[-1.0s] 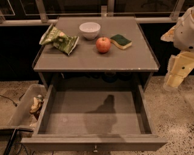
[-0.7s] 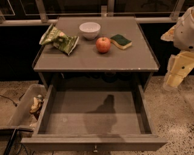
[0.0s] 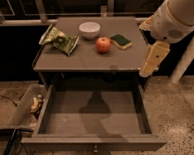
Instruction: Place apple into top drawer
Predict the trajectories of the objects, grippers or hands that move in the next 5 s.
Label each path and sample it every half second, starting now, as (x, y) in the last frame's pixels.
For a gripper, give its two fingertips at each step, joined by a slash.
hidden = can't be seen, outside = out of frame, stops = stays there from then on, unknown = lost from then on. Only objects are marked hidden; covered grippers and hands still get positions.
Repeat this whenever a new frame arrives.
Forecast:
robot gripper: (144, 74)/(140, 27) (132, 62)/(132, 19) (126, 60)/(126, 19) (117, 54)/(119, 19) (111, 50)/(115, 21) (107, 50)/(113, 25) (103, 51)/(110, 29) (101, 51)/(107, 33) (100, 49)/(103, 37) (101, 48)/(104, 36) (101, 47)/(104, 35)

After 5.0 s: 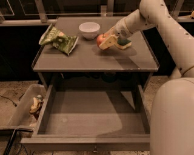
red apple: (104, 42) (112, 40) (121, 48) (125, 60) (120, 73) (115, 85) (109, 95) (105, 99) (102, 103) stops
robot gripper: (101, 47)/(104, 35) (109, 47)/(112, 32) (117, 56)/(119, 39) (120, 69)/(122, 51) (116, 82)/(119, 63) (112, 94)/(115, 76) (105, 103)/(109, 87) (101, 106)/(106, 91) (98, 109)/(103, 95) stops

